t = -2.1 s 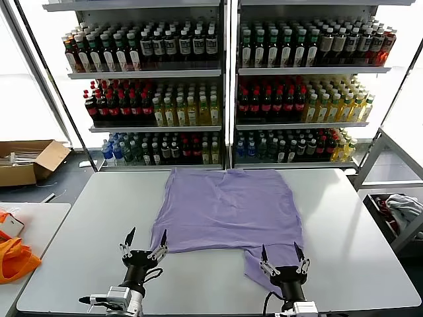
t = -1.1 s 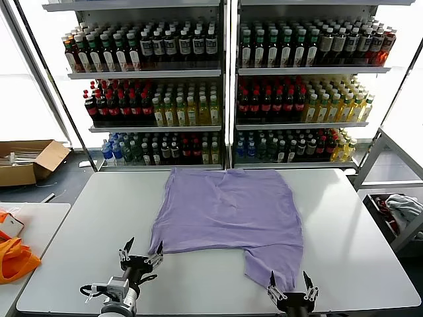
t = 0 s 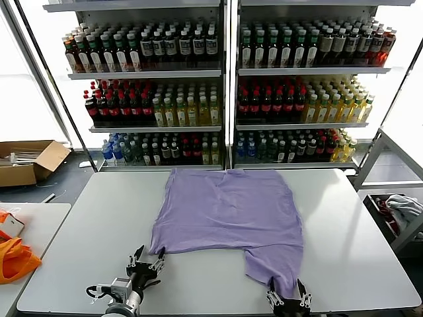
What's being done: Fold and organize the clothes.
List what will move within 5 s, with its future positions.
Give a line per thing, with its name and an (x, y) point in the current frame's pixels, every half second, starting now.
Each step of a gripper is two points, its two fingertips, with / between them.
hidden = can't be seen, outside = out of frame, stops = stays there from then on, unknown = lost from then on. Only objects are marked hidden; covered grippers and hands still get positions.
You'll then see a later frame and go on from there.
purple T-shirt: (233, 217) (233, 216) (232, 214) (231, 211) (229, 205) (228, 200) stops
robot's left gripper: (146, 249)/(164, 251) (160, 252)/(163, 252) (161, 250)/(162, 250) (156, 230)/(158, 230) (155, 216)/(156, 216) (159, 207)/(160, 207) (160, 207)/(161, 207) (148, 206)/(162, 206) (139, 212)/(163, 212) stops
robot's right gripper: (295, 283)/(274, 281) (283, 281)/(280, 281) (285, 266)/(283, 266) (286, 238)/(283, 237) (282, 210)/(280, 210) (277, 201)/(275, 201) (270, 199)/(265, 199) (280, 196)/(260, 193) (299, 210)/(273, 205) (309, 216)/(283, 212) (309, 221)/(283, 217)

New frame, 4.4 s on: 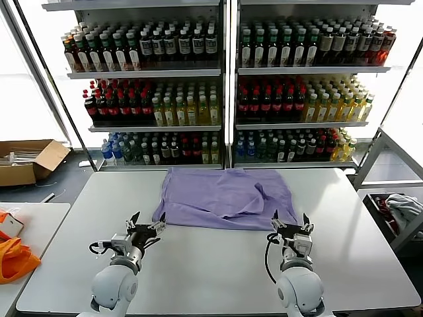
purple T-shirt: (228, 199) (228, 199) (227, 199) (226, 201) (224, 204) (223, 210) (224, 227) (225, 241) (225, 245) stops
robot's left gripper: (140, 212)/(164, 213) (142, 213)/(165, 213) (145, 217)/(166, 218) (152, 220)/(160, 221) (152, 223)/(154, 223) (148, 233)/(149, 233) (140, 257)/(141, 257) (140, 274)/(142, 274) (135, 266)/(153, 268) (120, 234)/(151, 238) (138, 202)/(164, 210)
robot's right gripper: (308, 216)/(281, 212) (309, 220)/(283, 216) (305, 224)/(280, 220) (296, 226)/(281, 224) (288, 227)/(286, 227) (295, 236)/(293, 236) (303, 263)/(301, 262) (302, 278)/(299, 277) (317, 268)/(298, 266) (329, 228)/(298, 226) (297, 181)/(272, 187)

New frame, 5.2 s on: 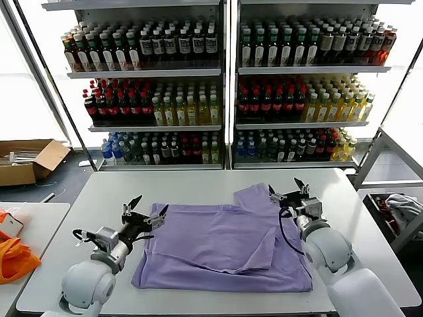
purple T-shirt: (225, 245) (225, 245) (225, 245) (225, 245) (225, 245) (224, 245) (223, 245) (221, 243) (220, 243) (220, 249) (221, 255)
robot's left gripper: (142, 196)/(167, 204) (145, 199)/(167, 205) (144, 201)/(165, 206) (148, 200)/(169, 204) (155, 205)/(171, 208) (163, 211)/(166, 212) (164, 209)/(165, 209) (160, 198)/(162, 199) (156, 205)/(157, 206) (155, 226)/(157, 226) (153, 242)/(155, 242)
robot's right gripper: (294, 175)/(270, 181) (286, 173)/(264, 177) (276, 183)/(255, 186) (273, 187)/(253, 189) (272, 192)/(255, 194) (266, 196)/(263, 197) (265, 191)/(264, 192) (267, 178)/(266, 179) (270, 194)/(268, 195) (279, 214)/(277, 214) (283, 232)/(281, 232)

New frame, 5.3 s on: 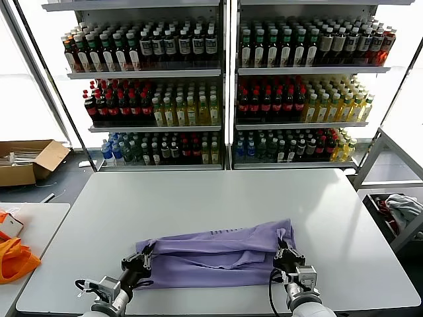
purple T-shirt: (221, 258) (221, 258) (221, 258) (221, 258) (221, 258) (221, 258) (218, 258) (206, 258) (148, 252) (139, 251) (147, 251)
robot's left gripper: (152, 243)/(153, 243) (149, 243)/(154, 244) (133, 231)/(156, 236) (124, 235)/(152, 237) (128, 247)/(155, 247) (128, 254)/(154, 253) (137, 257)/(151, 257) (134, 253)/(136, 253) (75, 233)/(78, 233) (70, 225)/(72, 225) (140, 232)/(142, 232)
robot's right gripper: (281, 239)/(280, 239) (283, 243)/(279, 243) (305, 235)/(285, 236) (314, 227)/(286, 228) (313, 225)/(285, 225) (312, 225)/(283, 226) (314, 224)/(285, 225) (314, 220)/(285, 221) (316, 215)/(286, 215) (309, 221)/(280, 222) (309, 231)/(279, 230)

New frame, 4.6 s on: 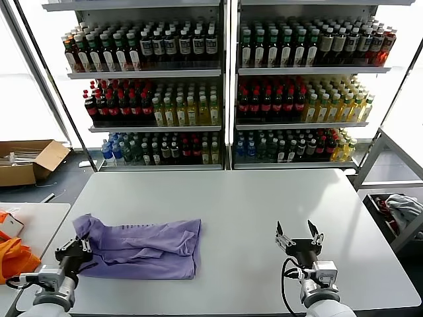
purple T-shirt: (137, 251) (149, 251) (160, 250) (163, 250) (163, 250) (164, 250) (164, 250) (164, 250) (162, 250) (155, 250) (147, 247)
robot's left gripper: (84, 228)/(87, 228) (149, 232)/(151, 233) (177, 232)/(179, 233) (190, 238)/(202, 240) (175, 227)/(200, 229) (125, 231)/(153, 232) (117, 240)/(144, 240) (118, 247)/(144, 246) (125, 250)/(141, 248) (126, 247)/(128, 247) (70, 232)/(72, 232)
robot's right gripper: (309, 223)/(279, 223) (309, 232)/(278, 232) (312, 239)/(280, 239) (306, 239)/(275, 240) (300, 237)/(270, 239) (288, 232)/(259, 235) (286, 231)/(257, 234) (285, 232)/(256, 236) (284, 231)/(256, 235) (282, 229)/(254, 233) (278, 225)/(251, 228)

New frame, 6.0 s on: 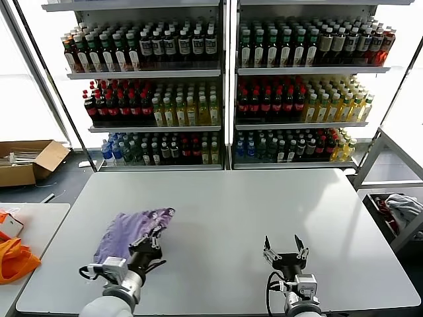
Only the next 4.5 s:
purple T-shirt: (131, 238) (157, 239) (177, 240) (177, 240) (177, 240) (177, 240) (177, 240) (177, 239) (179, 236) (181, 235)
robot's left gripper: (155, 226)/(157, 226) (200, 225)/(205, 226) (191, 212)/(211, 216) (143, 220)/(171, 230) (135, 239)/(160, 252) (140, 252)/(163, 266) (139, 254)/(161, 267) (136, 252)/(159, 261) (127, 243)/(151, 250) (118, 236)/(143, 242)
robot's right gripper: (296, 237)/(268, 238) (299, 243)/(271, 243) (278, 238)/(252, 237) (241, 233)/(218, 228) (229, 233)/(207, 227) (223, 233)/(202, 227) (223, 236)/(204, 230) (217, 237)/(208, 235) (217, 238)/(216, 238) (221, 246)/(220, 245)

